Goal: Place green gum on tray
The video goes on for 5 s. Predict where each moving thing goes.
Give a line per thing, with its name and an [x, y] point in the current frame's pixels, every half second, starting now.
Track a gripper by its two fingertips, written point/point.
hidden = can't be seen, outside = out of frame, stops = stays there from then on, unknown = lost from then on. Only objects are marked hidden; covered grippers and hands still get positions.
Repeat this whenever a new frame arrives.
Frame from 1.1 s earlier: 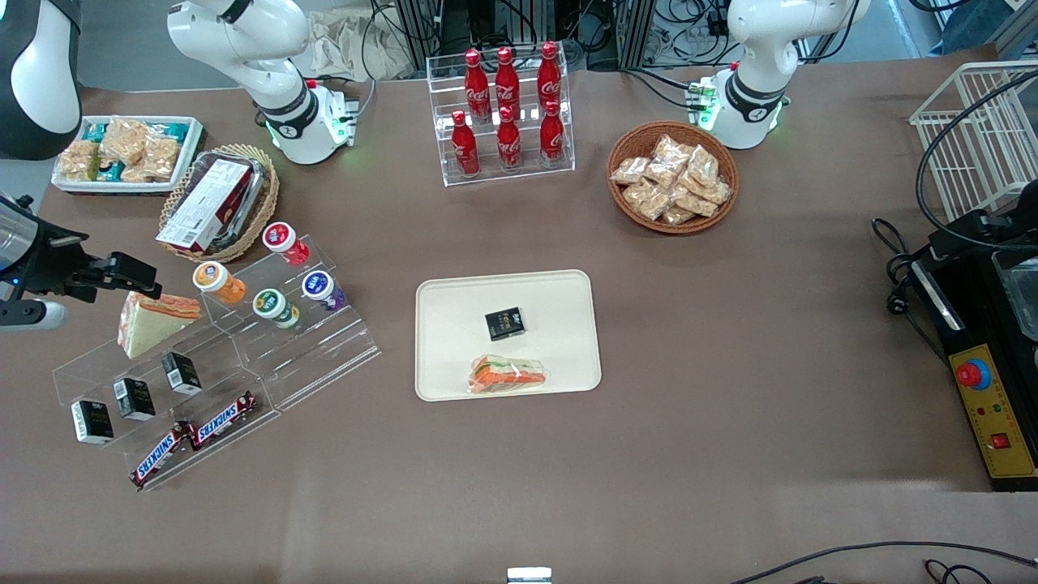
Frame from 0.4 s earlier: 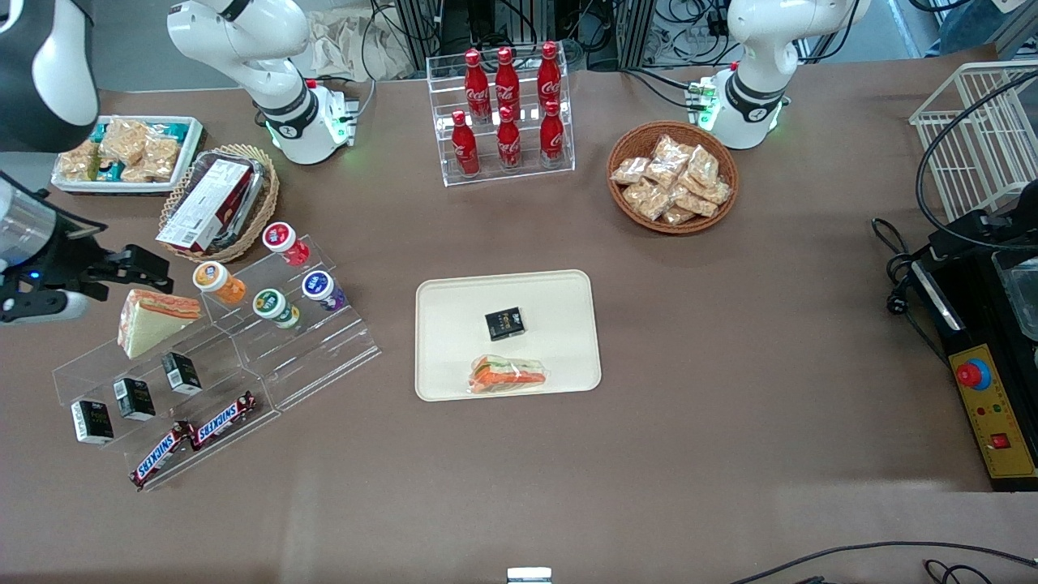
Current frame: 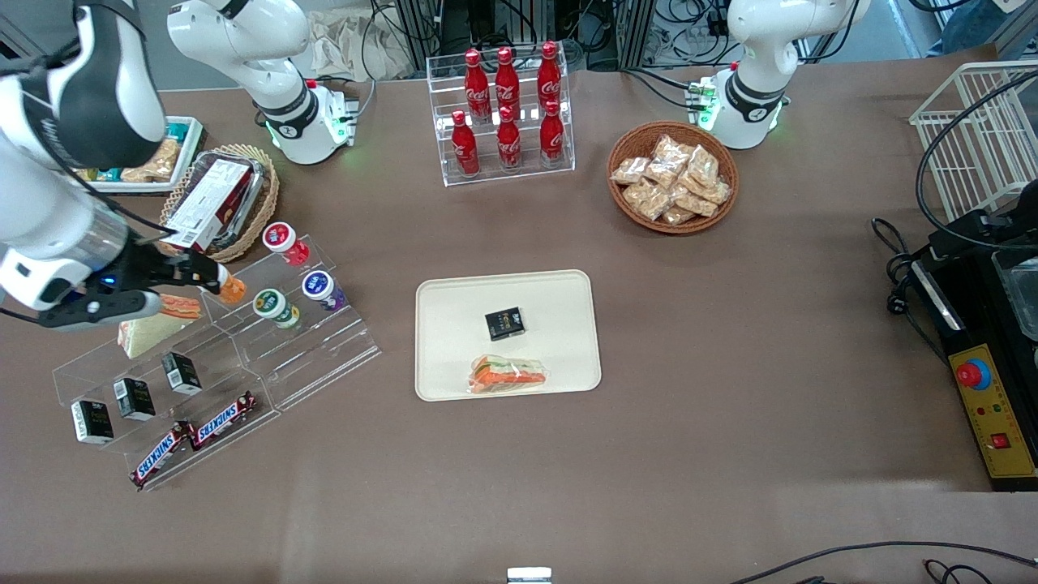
green-lidded gum bottle: [276, 308] [276, 308] [276, 308] [276, 308] [276, 308] [276, 308] [276, 308] [270, 314] [298, 308] [380, 297] [417, 302]
gripper: [164, 301]/[220, 290] [210, 313]/[260, 301] [227, 313]/[274, 302] [240, 313]/[285, 303] [247, 315]/[291, 304] [254, 316]/[290, 306] [260, 315]/[287, 308] [246, 315]/[274, 307] [267, 313]/[298, 305] [369, 287]/[399, 286] [406, 301]/[434, 300]

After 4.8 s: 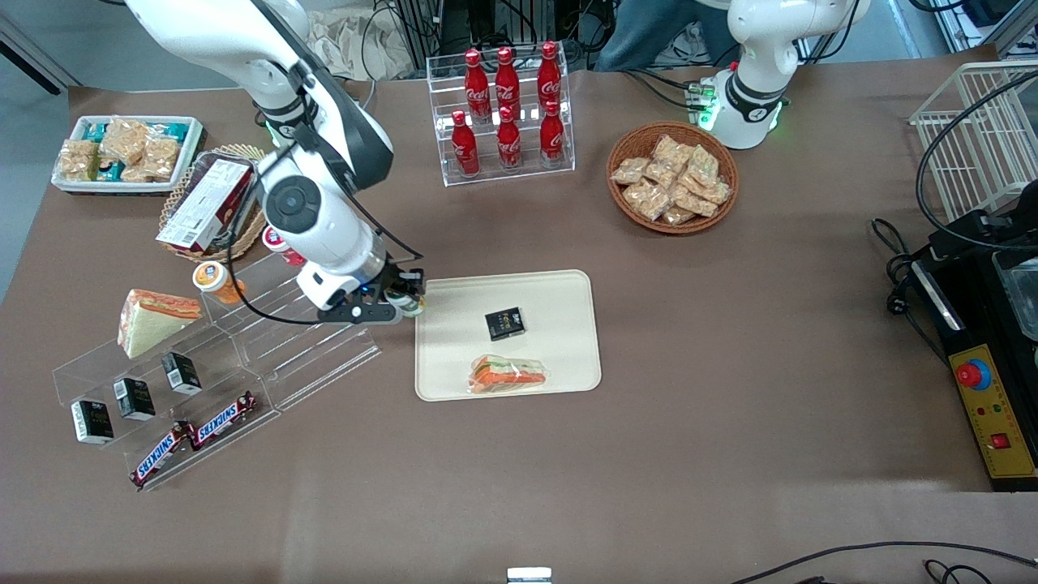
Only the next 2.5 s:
green-lidded gum bottle: [405, 302] [431, 303] stops
gripper: [390, 298]/[418, 297] [419, 302]/[446, 300] [424, 305]/[449, 303] [416, 310]/[452, 307] [407, 322]/[449, 317] [343, 318]/[392, 309]

